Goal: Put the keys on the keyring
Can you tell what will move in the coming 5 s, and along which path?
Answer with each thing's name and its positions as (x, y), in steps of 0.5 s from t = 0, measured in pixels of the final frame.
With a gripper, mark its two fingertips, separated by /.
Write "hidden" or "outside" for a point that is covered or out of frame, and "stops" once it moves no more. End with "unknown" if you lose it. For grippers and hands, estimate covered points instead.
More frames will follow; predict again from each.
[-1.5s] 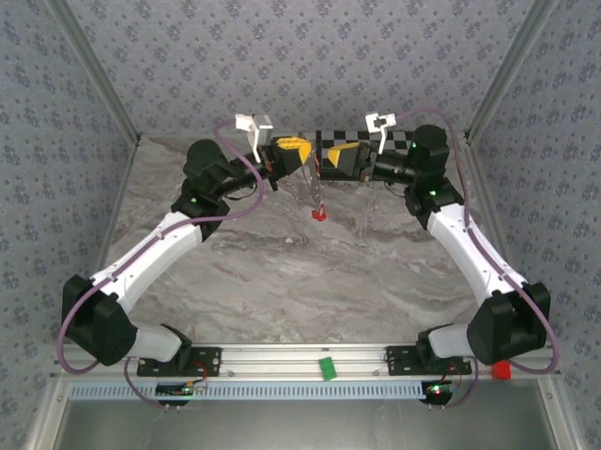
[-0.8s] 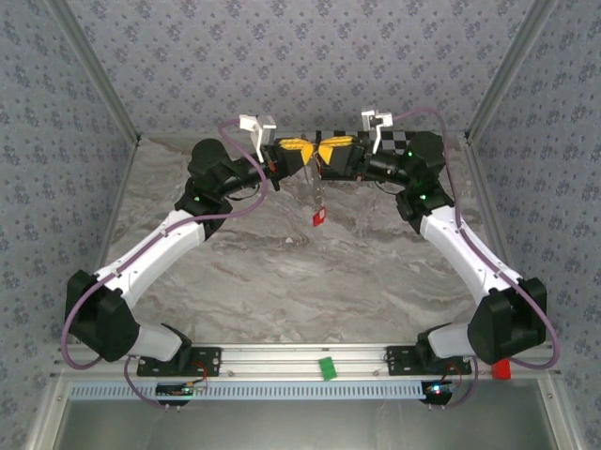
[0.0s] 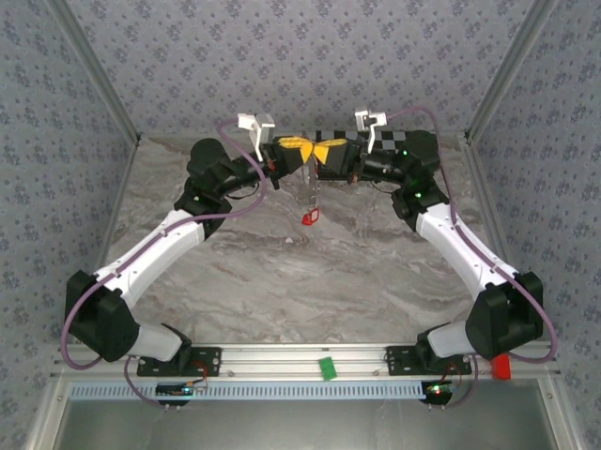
metal keyring plate: (312, 180) (311, 191) (310, 203) (310, 215) (310, 224) (308, 226) (309, 223) (312, 218) (314, 198) (313, 189) (311, 188)
key with red and white tag: (314, 214) (310, 225) (307, 237) (307, 248) (316, 254) (315, 256) (314, 254) (317, 249) (318, 230) (316, 224) (314, 224)
key with red tag: (307, 218) (307, 230) (308, 241) (309, 252) (311, 257) (309, 260) (310, 257) (315, 251) (316, 233) (314, 230) (313, 229)
silver key with red tag: (316, 163) (315, 176) (314, 188) (314, 202) (313, 210) (312, 211) (313, 210) (316, 206) (317, 183) (317, 173) (316, 172)
robot's left gripper: (310, 144)/(311, 144) (309, 144)/(312, 148) (297, 154)/(300, 159) (298, 178)/(300, 183) (303, 194)/(305, 199) (306, 196)/(307, 201) (307, 199)/(307, 200) (309, 192)/(309, 192) (309, 166)/(309, 167) (308, 159)/(308, 160) (307, 159)/(308, 159)
robot's right gripper: (315, 149)/(315, 149) (316, 152)/(316, 152) (318, 168)/(318, 168) (315, 192)/(315, 192) (312, 201)/(312, 201) (311, 201)/(311, 201) (312, 202)/(312, 202) (320, 189)/(322, 185) (327, 161)/(330, 156) (323, 158)/(324, 154) (318, 161)/(319, 159)

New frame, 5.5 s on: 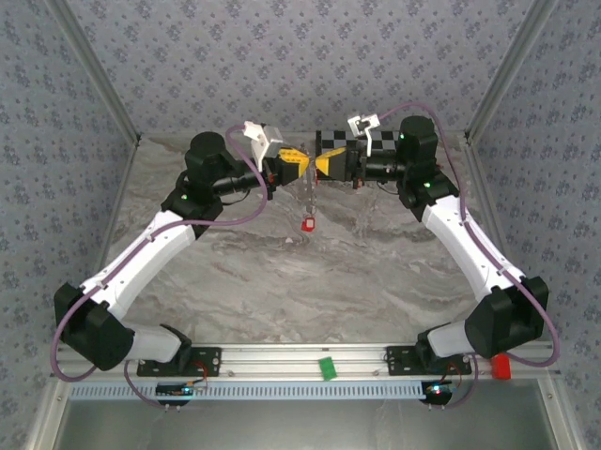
metal keyring plate: (307, 187) (306, 186) (305, 184) (309, 183) (316, 184) (314, 184) (312, 186) (310, 195) (312, 207) (311, 217) (310, 218)
key with red and white tag: (310, 221) (303, 221) (298, 219) (308, 218) (323, 218) (320, 219) (315, 223) (308, 230) (307, 239) (309, 248) (307, 250)
key with red tag: (305, 225) (305, 226) (300, 224) (307, 224) (318, 225) (315, 224) (314, 226) (310, 235) (311, 243) (307, 253) (308, 254)
silver key with red tag: (315, 173) (315, 174) (315, 173) (316, 170) (319, 169) (318, 170) (316, 173) (315, 179) (319, 191) (318, 200) (317, 202)
robot's left gripper: (307, 159)/(307, 159) (307, 156)/(307, 156) (308, 154)/(308, 154) (309, 152)/(309, 152) (309, 152)/(309, 152) (309, 152)/(309, 152) (309, 152)/(309, 152) (301, 155)/(304, 160) (301, 174)/(303, 180) (309, 183)/(310, 188) (313, 190)/(313, 190)
robot's right gripper: (317, 163)/(317, 162) (317, 164)/(317, 164) (315, 164)/(315, 164) (320, 165)/(322, 162) (326, 151)/(328, 147) (316, 155)/(317, 151) (315, 156)/(315, 156) (316, 164)/(316, 164) (318, 180)/(318, 180) (316, 187)/(316, 187) (315, 188)/(315, 188)

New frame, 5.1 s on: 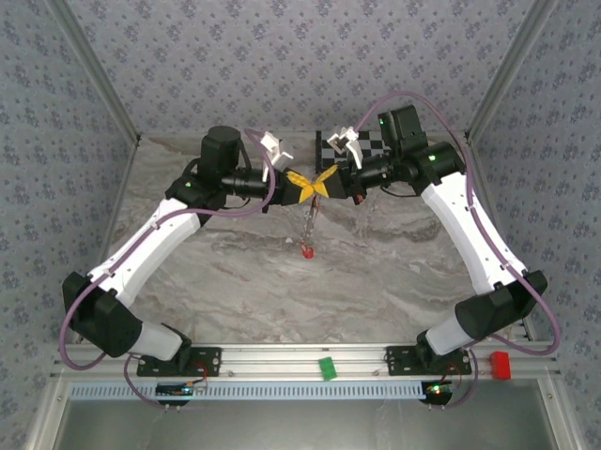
metal keyring plate: (310, 217) (316, 205) (311, 187) (305, 170) (308, 167) (313, 169) (316, 170) (316, 177) (316, 183) (312, 188) (305, 193)
key with red and white tag: (306, 249) (314, 244) (303, 224) (293, 205) (301, 205) (314, 209) (324, 210) (319, 216) (315, 222) (305, 224) (293, 223)
key with red tag: (309, 253) (317, 251) (302, 228) (287, 204) (302, 209) (319, 217) (316, 215) (313, 219) (309, 223) (303, 225) (294, 225)
silver key with red tag: (316, 202) (319, 189) (318, 168) (316, 148) (317, 144) (320, 144) (323, 144) (325, 149) (327, 154) (321, 159) (311, 165)
robot's left gripper: (313, 189)/(313, 190) (315, 179)/(315, 180) (313, 144)/(313, 144) (312, 136)/(312, 137) (312, 136)/(312, 136) (313, 137)/(313, 137) (314, 139)/(314, 139) (318, 147)/(318, 148) (318, 162)/(318, 162) (314, 159)/(319, 171) (276, 137)/(294, 159)
robot's right gripper: (315, 188)/(315, 188) (328, 176)/(331, 172) (329, 156)/(332, 152) (311, 165)/(315, 159) (310, 162)/(316, 154) (318, 154)/(318, 154) (320, 155)/(320, 155) (322, 157)/(322, 157) (328, 159)/(328, 159) (331, 155)/(331, 155) (329, 161)/(329, 161)

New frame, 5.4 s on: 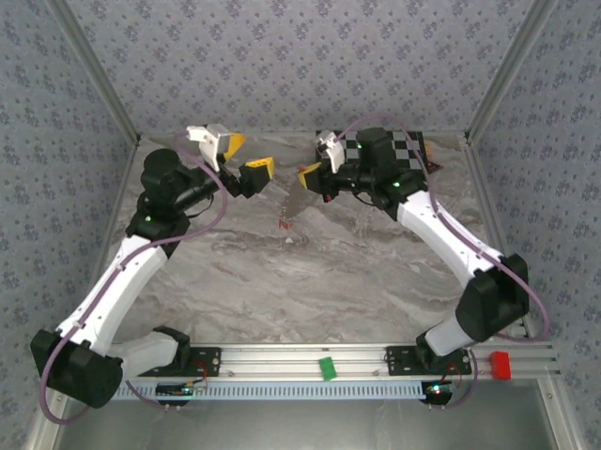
metal keyring plate: (299, 197) (288, 186) (277, 176) (274, 181) (275, 196) (278, 210) (282, 223) (285, 229) (287, 230) stops
key with red and white tag: (283, 222) (273, 207) (264, 192) (259, 189) (258, 195) (258, 202) (259, 211) (259, 215) stops
key with red tag: (286, 225) (282, 211) (278, 198) (271, 191) (263, 189) (259, 191) (260, 198) (260, 202) stops
silver key with red tag: (302, 170) (290, 161) (278, 152) (275, 162) (279, 185) (285, 213) (294, 250) (296, 266) (294, 268) stops
robot's left gripper: (244, 138)/(270, 158) (223, 146)/(254, 165) (213, 159)/(244, 177) (214, 164)/(246, 181) (215, 166)/(246, 182) (216, 167)/(246, 183) (217, 169)/(247, 183) (218, 170)/(247, 184) (218, 172)/(248, 186) (218, 172)/(248, 185) (183, 195)/(217, 188)
robot's right gripper: (301, 176)/(301, 176) (276, 149)/(276, 149) (268, 139)/(268, 139) (277, 172)/(277, 172) (277, 193)/(277, 193) (282, 223)/(282, 223) (294, 254)/(294, 254) (297, 264)/(297, 264) (294, 275)/(300, 274) (305, 266)/(314, 264) (365, 216)/(389, 215)

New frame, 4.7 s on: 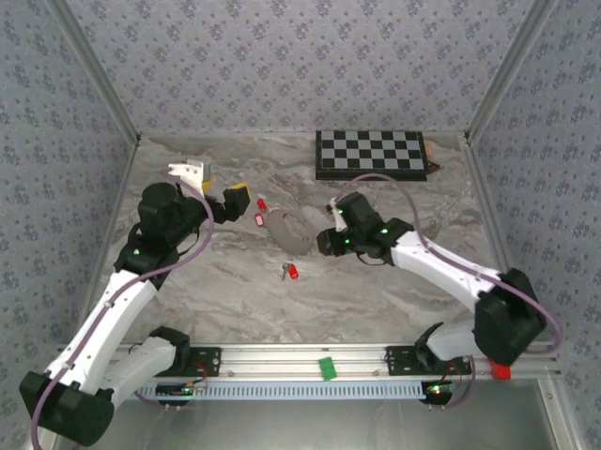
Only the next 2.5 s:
robot's left gripper: (211, 178)/(243, 184) (170, 205)/(204, 195) (155, 217)/(187, 208) (163, 222)/(195, 216) (171, 220)/(202, 216) (171, 220)/(202, 216)
robot's right gripper: (322, 243)/(333, 240) (388, 210)/(424, 211) (413, 222)/(448, 227) (404, 222)/(436, 224) (402, 206)/(434, 207) (402, 211)/(434, 212)

